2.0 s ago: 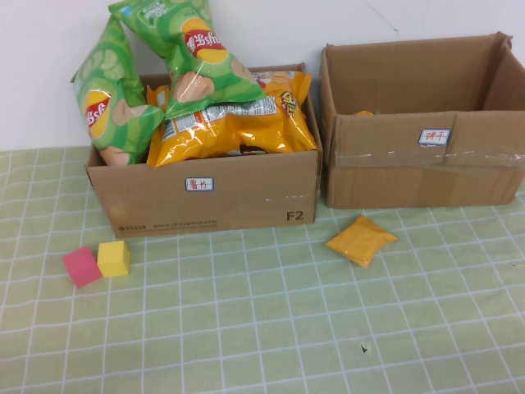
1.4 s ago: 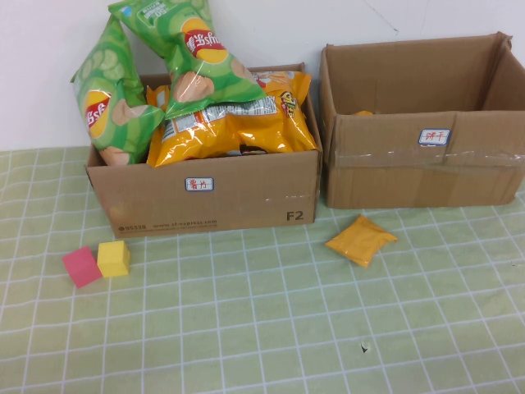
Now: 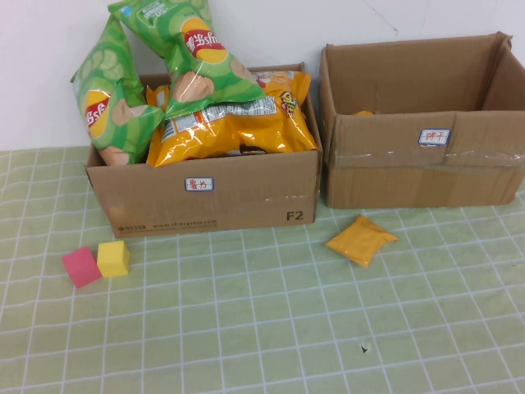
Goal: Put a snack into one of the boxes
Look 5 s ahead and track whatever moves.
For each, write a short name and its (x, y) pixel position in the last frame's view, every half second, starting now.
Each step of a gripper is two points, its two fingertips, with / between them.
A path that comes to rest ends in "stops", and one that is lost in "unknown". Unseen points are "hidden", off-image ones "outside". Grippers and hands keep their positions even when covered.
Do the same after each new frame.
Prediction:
robot's right gripper: outside outside outside outside (362, 246)/(387, 234) (333, 250)/(372, 235) (340, 250)/(378, 232) (354, 235)/(393, 224) (352, 229)/(392, 225) (355, 248)/(384, 244) (356, 243)/(384, 239)

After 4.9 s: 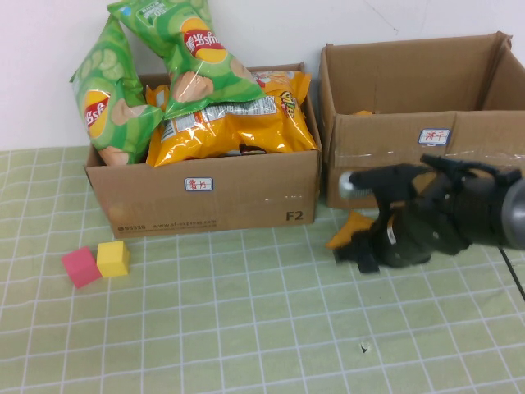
small orange snack packet: (359, 236) (359, 236) (359, 236) (362, 239) (369, 224) (385, 184) (382, 12) (388, 65) hidden hidden hidden
robot's right gripper: (360, 261)/(387, 255) (362, 207)/(405, 210) (347, 218)/(388, 225) (346, 229)/(387, 235) (352, 235)/(381, 237) (371, 223)/(404, 221) (364, 26)/(402, 11) (373, 9)/(410, 14) (359, 5)/(376, 1) (523, 74)/(523, 74) (504, 130)/(504, 130)

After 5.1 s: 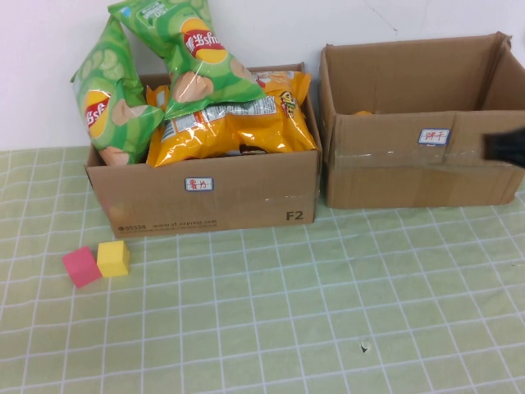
robot's right gripper: (523, 143)/(523, 143) outside outside outside outside outside outside outside outside outside outside

